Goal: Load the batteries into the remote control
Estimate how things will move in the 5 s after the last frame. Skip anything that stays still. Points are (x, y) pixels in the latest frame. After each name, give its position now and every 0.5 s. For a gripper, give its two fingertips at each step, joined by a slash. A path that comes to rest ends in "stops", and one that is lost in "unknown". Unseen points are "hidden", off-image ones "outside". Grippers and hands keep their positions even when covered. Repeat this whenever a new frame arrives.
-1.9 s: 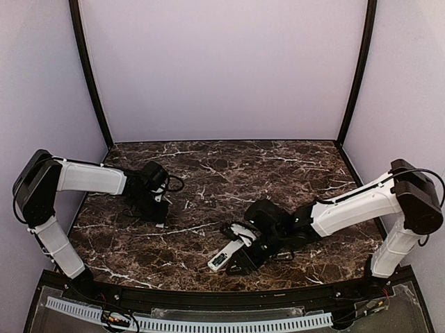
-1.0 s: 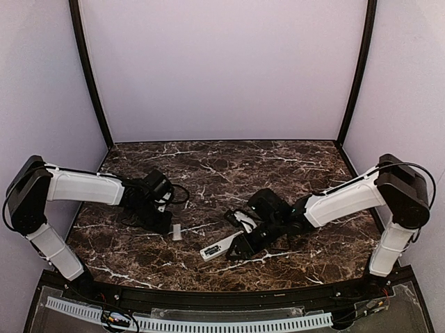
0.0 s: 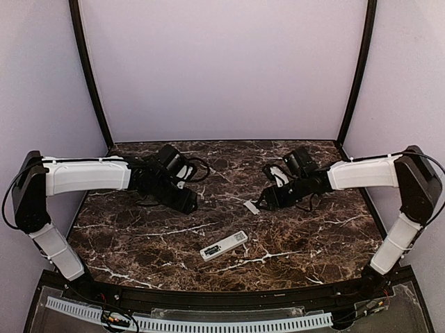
small white battery cover: (252, 207) (252, 207) (252, 207) (252, 207) (249, 210) (244, 209) (243, 206) (244, 206) (243, 207) (226, 218) (208, 236)
robot's left gripper: (180, 203)/(197, 209) (178, 200)/(197, 208) (164, 189)/(183, 194) (163, 191)/(182, 197) (163, 195)/(181, 200) (166, 221)/(184, 230) (183, 238)/(200, 260) (189, 238)/(206, 262) (183, 229)/(201, 252) (158, 218)/(182, 230) (157, 230)/(178, 233)
robot's right gripper: (256, 206)/(269, 204) (249, 209)/(260, 205) (244, 212)/(254, 205) (247, 211)/(253, 206) (252, 214)/(257, 209) (241, 213)/(245, 207) (241, 208)/(245, 202) (243, 207)/(246, 202) (242, 208)/(246, 203) (224, 220)/(227, 215) (206, 239)/(209, 233)

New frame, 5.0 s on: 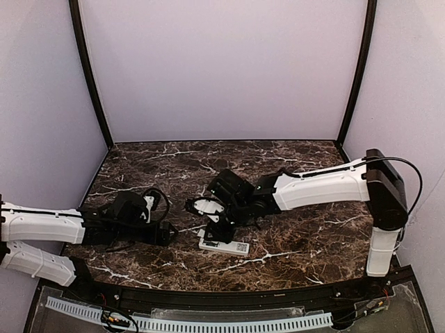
robot's left gripper: (155, 229)/(177, 232) (164, 235)/(183, 234) (163, 234)/(182, 233) (163, 234)/(182, 233) (162, 234)/(181, 234) (163, 234)/(182, 234) (164, 234)/(183, 234) (171, 229)/(188, 230) (179, 230)/(192, 230) (188, 233)/(198, 233) (192, 234)/(201, 233)
robot's right gripper: (206, 238)/(209, 232) (203, 241)/(205, 235) (202, 242)/(205, 236) (204, 243)/(206, 237) (206, 243)/(208, 237) (206, 245)/(209, 237) (207, 247)/(211, 236) (204, 239)/(211, 223) (213, 249)/(219, 232) (222, 254)/(227, 237) (226, 253)/(232, 237)

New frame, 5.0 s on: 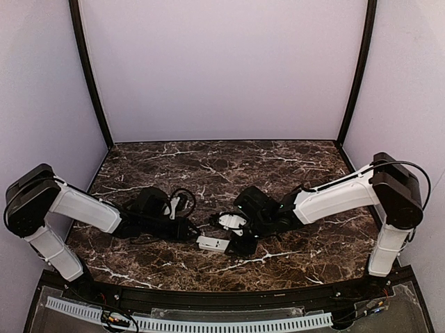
robot's left gripper: (192, 234)/(201, 233) (195, 235)/(202, 234) (198, 235)/(204, 234) (198, 233)/(207, 233) (199, 235)/(209, 236) (200, 237)/(210, 237) stops

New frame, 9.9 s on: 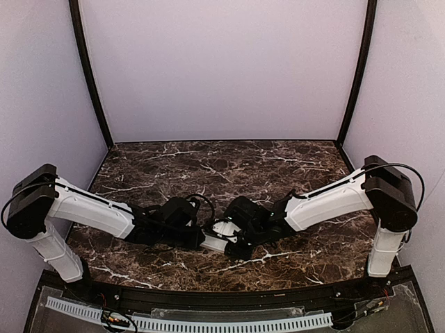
small white battery cover: (211, 242) (211, 239) (209, 235) (206, 244) (209, 235) (207, 240) (205, 250) (208, 248) (211, 236) stops
robot's left gripper: (200, 241)/(205, 242) (191, 245)/(204, 248) (174, 234)/(188, 235) (173, 231)/(187, 233) (165, 215)/(178, 220) (170, 232)/(181, 237) (191, 238)/(199, 245) (180, 222)/(194, 233) (186, 215)/(196, 246) (218, 233)/(215, 256) (220, 239)/(215, 259)
robot's right gripper: (226, 253)/(231, 243) (225, 251)/(229, 241) (226, 247)/(229, 236) (223, 253)/(226, 242) (227, 244)/(230, 234) (226, 253)/(228, 243) (225, 261)/(227, 250) (228, 258)/(229, 248) (233, 242)/(235, 234) (228, 248)/(231, 243) (228, 250)/(230, 245)

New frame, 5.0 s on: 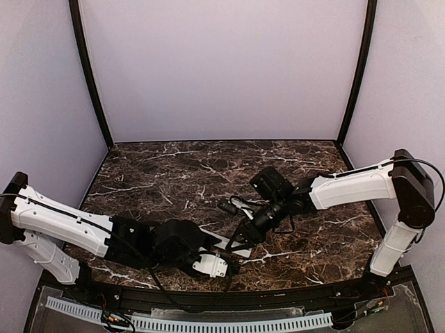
white remote control: (225, 243) (223, 244) (223, 244) (222, 245) (221, 244) (219, 238) (218, 233) (220, 232) (221, 232) (218, 230) (216, 228)
robot's left gripper: (220, 239)/(215, 259) (220, 237)/(218, 251) (225, 240)/(223, 252) (224, 241)/(221, 250) (222, 240)/(220, 248) (216, 235)/(216, 243) (217, 231)/(217, 239) (217, 219)/(217, 239) (198, 194)/(208, 219) (212, 212)/(221, 234) (214, 222)/(219, 233)
robot's right gripper: (228, 250)/(230, 245) (226, 249)/(228, 245) (225, 250)/(227, 246) (225, 251)/(227, 247) (227, 244)/(230, 236) (246, 229)/(247, 212) (237, 242)/(236, 229) (236, 233)/(236, 230) (239, 228)/(241, 226) (232, 222)/(234, 223) (230, 220)/(232, 222)

